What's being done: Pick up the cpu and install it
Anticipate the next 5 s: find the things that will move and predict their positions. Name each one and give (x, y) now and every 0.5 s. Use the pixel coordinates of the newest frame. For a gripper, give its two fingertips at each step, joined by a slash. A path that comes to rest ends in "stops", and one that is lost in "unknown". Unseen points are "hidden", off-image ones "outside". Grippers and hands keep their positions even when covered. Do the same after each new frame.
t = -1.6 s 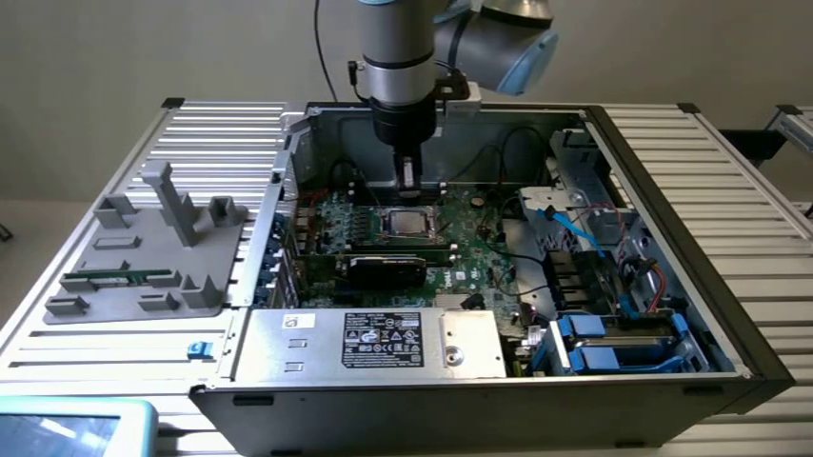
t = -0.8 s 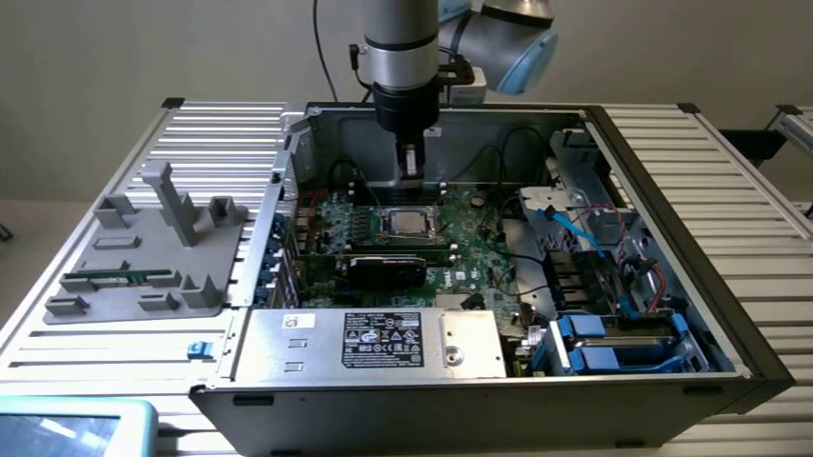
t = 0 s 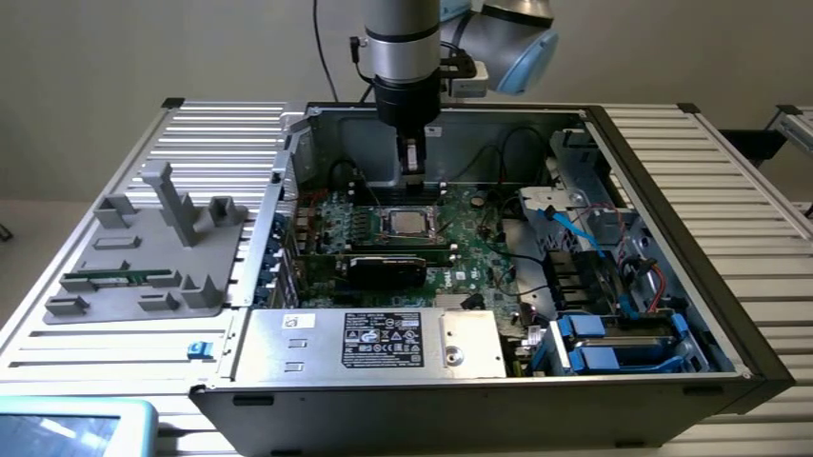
gripper: (415, 191)/(415, 191) (415, 191)/(415, 191) (415, 191)/(415, 191) (416, 190)/(416, 190) (426, 188)/(426, 188) (439, 188)/(439, 188) (455, 187)/(455, 187) (469, 185)/(469, 185) (483, 186)/(483, 186) (483, 192)/(483, 192) (482, 198)/(482, 198)

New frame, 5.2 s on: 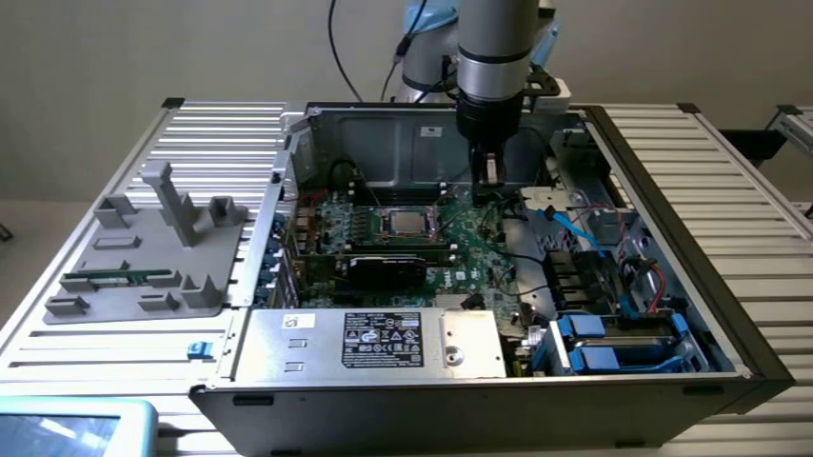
metal CPU socket retention plate: (445, 213) (445, 213) (436, 211) (425, 213) (412, 220) stops
gripper: (481, 200)/(481, 200) (474, 196)/(474, 196) (461, 195)/(461, 195) (445, 195)/(445, 195) (444, 188)/(444, 188) (437, 188)/(437, 188) (426, 189)/(426, 189) (418, 192)/(418, 192) (411, 199)/(411, 199) (408, 206)/(408, 206) (407, 212)/(407, 212)

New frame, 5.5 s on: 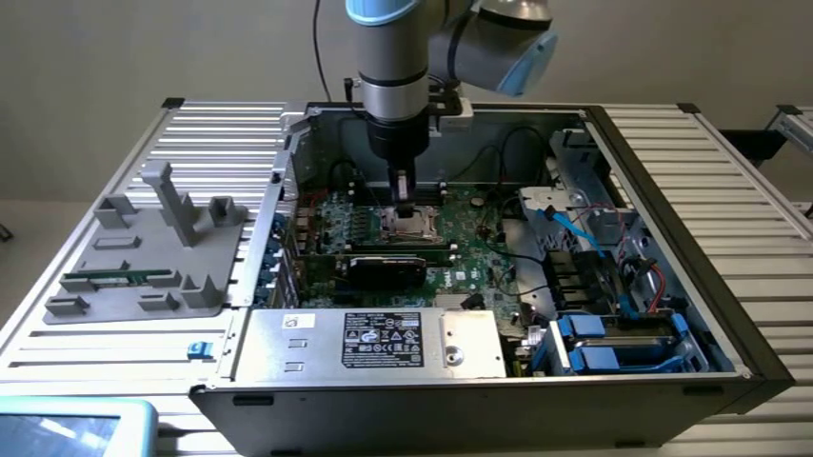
gripper: (406, 214)/(406, 214) (402, 216)/(402, 216) (399, 217)/(399, 217) (397, 218)/(397, 218) (396, 220)/(396, 220) (393, 222)/(393, 222) (393, 222)/(393, 222) (390, 222)/(390, 222) (387, 225)/(387, 225) (387, 224)/(387, 224) (387, 217)/(387, 217)

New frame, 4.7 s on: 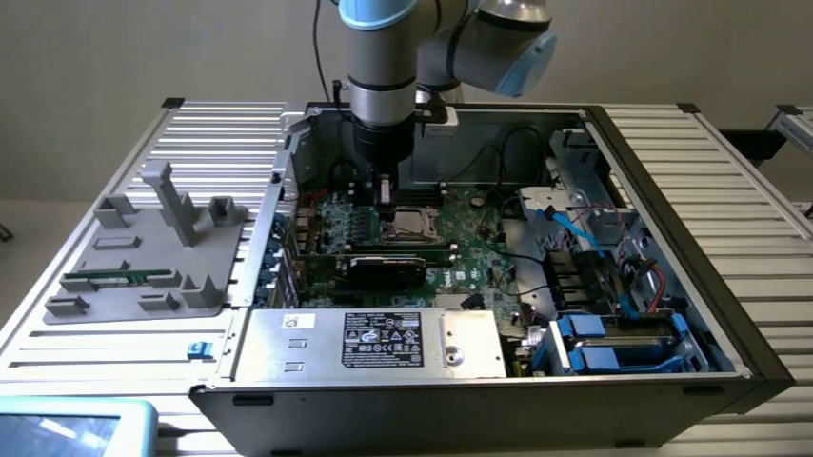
gripper: (387, 220)/(387, 220) (387, 217)/(387, 217) (386, 216)/(386, 216) (386, 211)/(386, 211) (385, 207)/(385, 207) (383, 204)/(383, 204) (382, 198)/(382, 198) stops

